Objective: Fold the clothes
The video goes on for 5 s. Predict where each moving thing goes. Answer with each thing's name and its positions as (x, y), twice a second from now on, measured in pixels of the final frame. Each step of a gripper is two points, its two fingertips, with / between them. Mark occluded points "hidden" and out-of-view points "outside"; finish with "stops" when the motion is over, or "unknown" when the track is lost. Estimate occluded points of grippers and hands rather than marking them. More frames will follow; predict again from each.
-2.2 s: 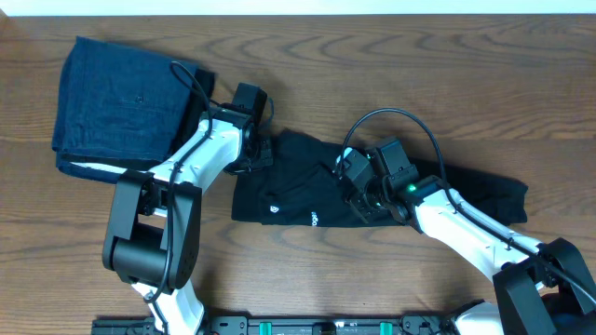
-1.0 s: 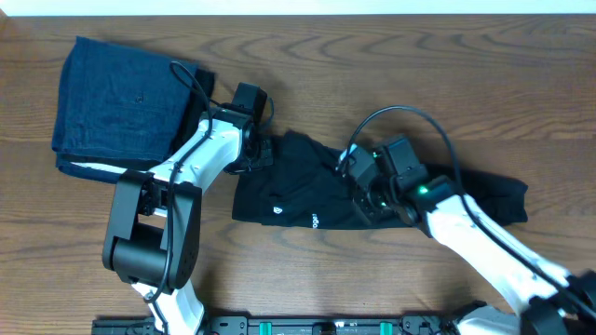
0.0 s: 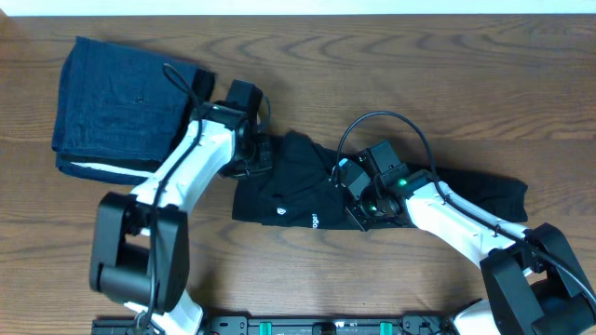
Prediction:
robot's left gripper: (255, 171)/(264, 170) (267, 186)/(283, 183) (273, 200)/(288, 196) (279, 204)/(280, 203) (272, 195)/(273, 195) (263, 195)/(264, 195) (256, 195)/(261, 193) (254, 195)/(259, 194) stops
robot's right gripper: (346, 214)/(348, 212) (345, 214)/(348, 211) (345, 214)/(348, 211) (345, 214)/(348, 211) (343, 218)/(351, 210) (354, 208)/(375, 197) (413, 201)/(430, 201) (432, 214)/(451, 219) (494, 194)/(515, 208) (504, 200)/(522, 215) (507, 197)/(507, 197)

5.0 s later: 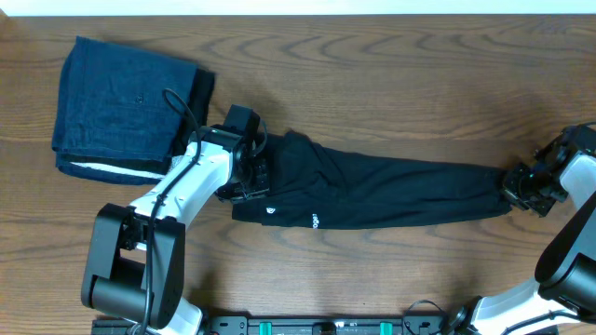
black pants with white logo: (359, 187) (345, 187) (332, 186) (324, 186) stops
robot's left gripper: (251, 195)/(262, 193) (243, 196)/(254, 193) (200, 174)/(212, 169) (198, 176)/(210, 170) stops
robot's right gripper: (507, 197)/(507, 197) (476, 158)/(476, 158) (387, 177)/(387, 177) (346, 192)/(358, 189) (378, 175)/(383, 174) (364, 195)/(364, 195) (356, 208)/(359, 208) (364, 196)/(367, 196) (415, 169)/(417, 170) (417, 172)/(421, 172) (419, 192)/(419, 192)

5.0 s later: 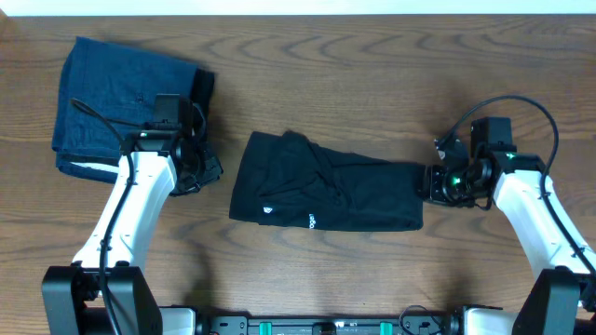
black pants with white logo: (322, 186) (322, 186) (322, 186) (322, 186) (322, 186) (322, 186) (323, 186) (329, 186) (334, 186) (394, 178) (386, 170)
robot's left gripper: (200, 178)/(211, 174) (200, 179)/(211, 174) (200, 180)/(211, 175) (190, 188)/(220, 174) (185, 190)/(226, 172) stops
robot's right gripper: (419, 192)/(419, 192) (412, 217)/(412, 217) (413, 185)/(427, 189) (420, 187)/(435, 190) (413, 193)/(427, 196) (413, 197)/(423, 198) (412, 196)/(424, 198) (414, 196)/(422, 198) (430, 194)/(430, 194) (488, 161)/(488, 161) (425, 128)/(425, 128)

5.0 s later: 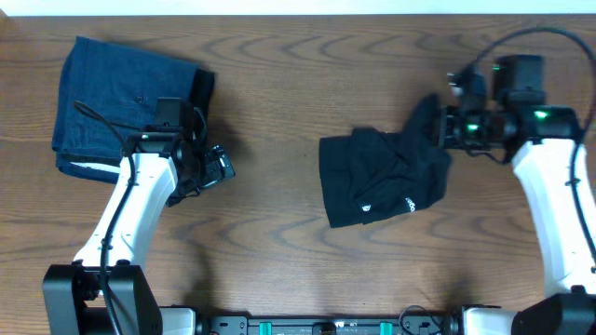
black pants with white logo: (386, 170) (364, 176) (361, 181) (361, 180) (361, 179) (361, 179) (361, 179) (361, 179) (361, 179) (363, 181) (368, 183)
robot's left gripper: (185, 190)/(226, 172) (185, 190)/(226, 172) (185, 190)/(226, 172) (216, 171)/(217, 171) (302, 156)/(303, 156) (321, 167)/(321, 167) (319, 169)/(319, 169) (319, 142)/(320, 142) (351, 180)/(352, 180) (348, 197)/(349, 197) (361, 184)/(365, 185)
robot's right gripper: (425, 128)/(425, 128) (363, 150)/(363, 150) (322, 188)/(329, 185) (362, 157)/(363, 156) (377, 174)/(377, 174) (374, 190)/(374, 190) (378, 204)/(378, 204) (382, 155)/(382, 155) (389, 137)/(389, 137) (382, 148)/(384, 148) (404, 137)/(404, 137)

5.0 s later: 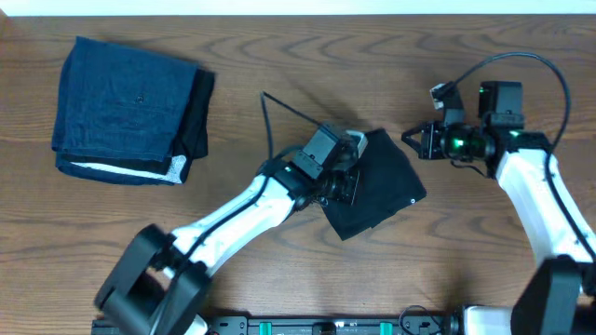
black pants with white logo: (368, 183) (368, 183) (368, 182) (368, 182) (368, 182) (369, 181) (371, 181) (371, 181) (375, 186) (380, 190) (380, 190)
robot's left gripper: (361, 184)/(365, 185) (367, 171)/(371, 173) (371, 177)/(374, 178) (386, 154)/(390, 155) (387, 172)/(392, 173) (352, 165)/(360, 168) (309, 143)/(322, 148) (300, 135)/(313, 140) (310, 168)/(322, 171) (306, 213)/(320, 216) (309, 151)/(327, 158)
robot's right gripper: (404, 137)/(404, 137) (406, 178)/(406, 178) (409, 199)/(409, 199) (409, 198)/(409, 198) (409, 198)/(409, 198) (403, 195)/(412, 198) (442, 166)/(482, 180) (447, 167)/(487, 182) stops

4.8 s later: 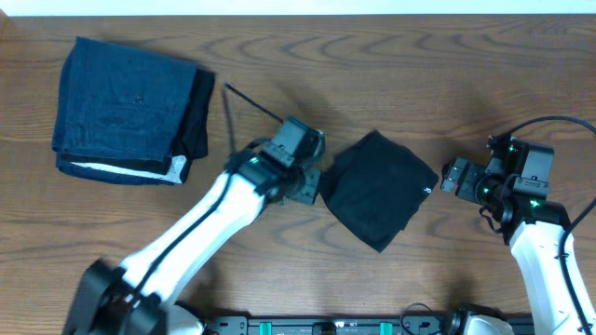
black pants with white logo: (380, 190) (380, 190) (380, 190) (380, 190) (380, 190) (380, 190) (380, 190) (379, 190) (350, 169) (302, 135) (254, 100)
robot's left gripper: (301, 178)/(317, 183) (321, 153)/(352, 173) (327, 176)/(353, 199) (327, 174)/(354, 197) (333, 147)/(362, 172) (329, 163)/(356, 186) (326, 168)/(356, 186) (338, 179)/(351, 185) (337, 173)/(338, 174) (304, 130)/(305, 131) (242, 98)/(244, 98)

